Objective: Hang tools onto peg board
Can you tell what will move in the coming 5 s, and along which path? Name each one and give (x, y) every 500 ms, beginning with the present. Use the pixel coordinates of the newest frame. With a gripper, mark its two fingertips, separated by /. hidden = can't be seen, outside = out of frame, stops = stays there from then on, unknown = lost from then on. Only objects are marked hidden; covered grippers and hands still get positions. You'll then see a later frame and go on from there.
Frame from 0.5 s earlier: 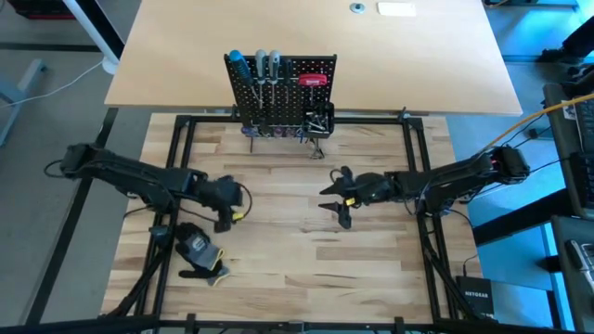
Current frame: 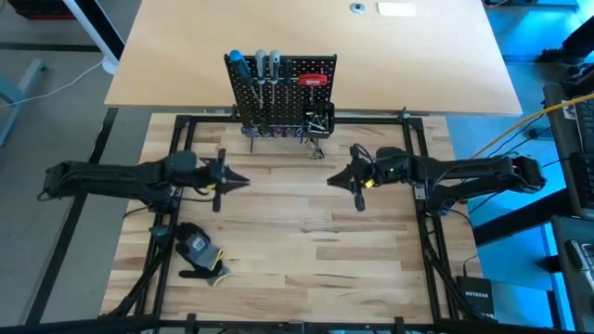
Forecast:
robot's left gripper: (250, 183)/(250, 185) (237, 174)/(237, 174) (232, 173)/(232, 173) (231, 172)/(231, 172) (230, 171)/(230, 171) (229, 167)/(229, 167) stops
robot's right gripper: (326, 185)/(326, 182) (343, 174)/(343, 173) (355, 175)/(355, 175) (360, 188)/(360, 187) (368, 188)/(368, 187) stops

